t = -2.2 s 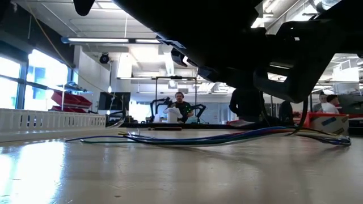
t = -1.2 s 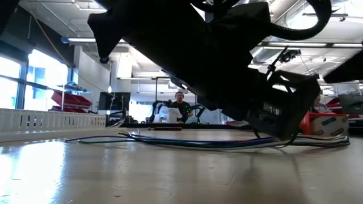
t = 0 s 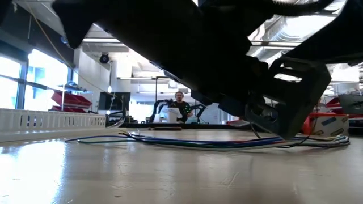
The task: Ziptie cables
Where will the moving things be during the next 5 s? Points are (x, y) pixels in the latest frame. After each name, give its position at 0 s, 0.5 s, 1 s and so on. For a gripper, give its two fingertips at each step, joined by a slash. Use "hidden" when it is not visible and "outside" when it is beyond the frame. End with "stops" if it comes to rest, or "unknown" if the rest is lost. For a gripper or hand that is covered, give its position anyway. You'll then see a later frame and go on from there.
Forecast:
black zip tie: (282, 122) (305, 111) (312, 109) (314, 106) (318, 111) (322, 111) (329, 112) (329, 113) (329, 113) (325, 113) (317, 113)
robot's left gripper: (256, 104)/(256, 104) (281, 91)/(288, 93) (330, 82)/(362, 89) (344, 68)/outside (349, 56)/outside (344, 77)/outside outside outside outside (355, 83)/(355, 83) (357, 76)/outside
robot's right gripper: (284, 62)/(284, 62) (321, 70)/(321, 70) (321, 67)/(321, 67) (359, 73)/(359, 73) (356, 82)/(356, 82) outside outside outside outside outside outside

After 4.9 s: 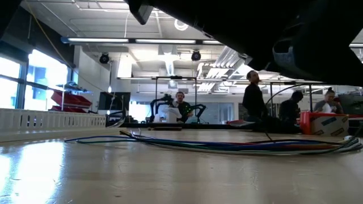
multicolored wire bundle: (231, 146) (231, 146) (231, 146) (232, 144) (235, 139) (228, 141) (213, 150) (213, 150) (214, 150) stops
black zip tie: (316, 113) (318, 113) (319, 112) (327, 112) (333, 114) (334, 126) (328, 144) (330, 145) (333, 143) (332, 142) (332, 139)
robot's left gripper: (350, 77)/outside outside outside outside outside (349, 119)/(349, 119) (302, 158)/(302, 158) (307, 156)/(307, 156) (320, 148)/(320, 148) (318, 146)/(318, 146) (320, 145)/(320, 145)
robot's right gripper: outside outside outside outside outside outside outside outside outside/(336, 123) (331, 150)/(319, 144) (349, 154)/(349, 154)

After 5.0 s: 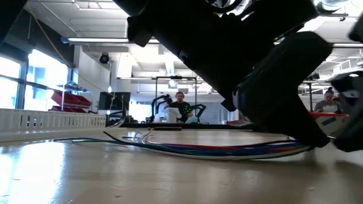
multicolored wire bundle: (216, 150) (239, 153) (234, 154) (225, 155) (224, 155) (224, 155) (225, 155) (226, 155) (241, 157) (234, 158) (233, 158)
black zip tie: (332, 139) hidden (360, 152) (348, 152) (344, 152) (346, 153) (350, 153) (350, 152) hidden hidden hidden
robot's left gripper: (321, 144)/(321, 144) (313, 143)/(313, 143) outside (357, 144)/outside (351, 153)/(358, 156) (343, 146)/(362, 155) (358, 141)/outside (350, 149)/(351, 149) outside outside outside
robot's right gripper: (357, 156)/(356, 156) outside outside outside outside outside outside outside outside outside outside

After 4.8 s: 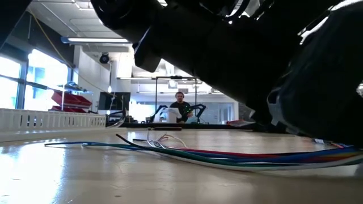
multicolored wire bundle: (234, 158) (232, 158) (228, 158) (227, 158) (227, 158) (228, 158) (222, 158) (214, 158) stops
black zip tie: hidden hidden (352, 151) (353, 151) (354, 151) (355, 151) (345, 147) (335, 141) (331, 142) stops
robot's left gripper: outside outside (355, 169)/(355, 169) (360, 168)/(360, 168) (362, 167)/(362, 167) (355, 175)/(355, 175) (342, 170)/(344, 171) (322, 139)/(345, 152) (302, 82)/(322, 84) (157, 67)/(167, 73) (91, 77)/(104, 81)
robot's right gripper: outside outside outside outside outside/(358, 146) outside outside outside outside/(357, 96) outside/(351, 98) outside/(359, 93)

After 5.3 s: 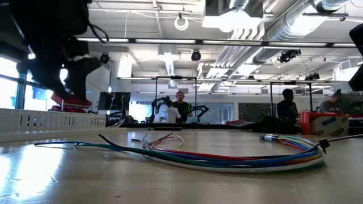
multicolored wire bundle: (213, 156) (213, 156) (213, 156) (213, 156) (214, 157) (220, 158) (220, 158) (220, 159) (220, 153) (219, 143) (216, 135)
black zip tie: (331, 142) (331, 142) (331, 142) (331, 142) (333, 143) (342, 146) (342, 146) (343, 146) (337, 124) (328, 86) (315, 60)
white slotted cable duct: (48, 121) (48, 121) (58, 111) (106, 82) (204, 101) (219, 126) (217, 126) (214, 125) stops
robot's left gripper: (69, 99)/(84, 101) (56, 118)/(70, 122) (68, 114)/(68, 114) (158, 60)/(158, 60) (230, 103)/(230, 103) (234, 127)/(234, 127) (227, 69)/(231, 68) (221, 16)/(229, 12) outside (206, 15)/(214, 14) (285, 54)/(326, 49)
robot's right gripper: outside/(356, 88) outside/(352, 86) outside outside outside outside outside (315, 129)/(284, 121) (297, 151)/(278, 146) (305, 126)/(305, 126) (334, 44)/(333, 44)

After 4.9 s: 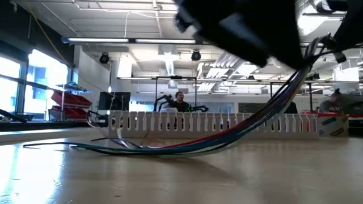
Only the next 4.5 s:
multicolored wire bundle: (218, 135) (207, 137) (211, 138) (228, 142) (218, 144) (206, 146) (202, 147) stops
black zip tie: (320, 56) (295, 78) (301, 105) (342, 141) (327, 140) (314, 141) (310, 141) (307, 142) (307, 142) (306, 129)
robot's left gripper: (266, 61)/(295, 62) (290, 84)/(338, 84) (251, 117)/(276, 127) (240, 128)/(241, 129) (219, 142)/(219, 142) (208, 140)/(208, 140) (207, 140)/(207, 140) (198, 147)/(198, 147) (199, 135)/(201, 139) (225, 84)/(245, 96)
robot's right gripper: (334, 49)/(334, 49) (330, 40)/(330, 40) outside outside outside outside/(359, 136) outside/(360, 129) outside/(340, 141) (353, 149)/(347, 148) (355, 98)/(355, 98)

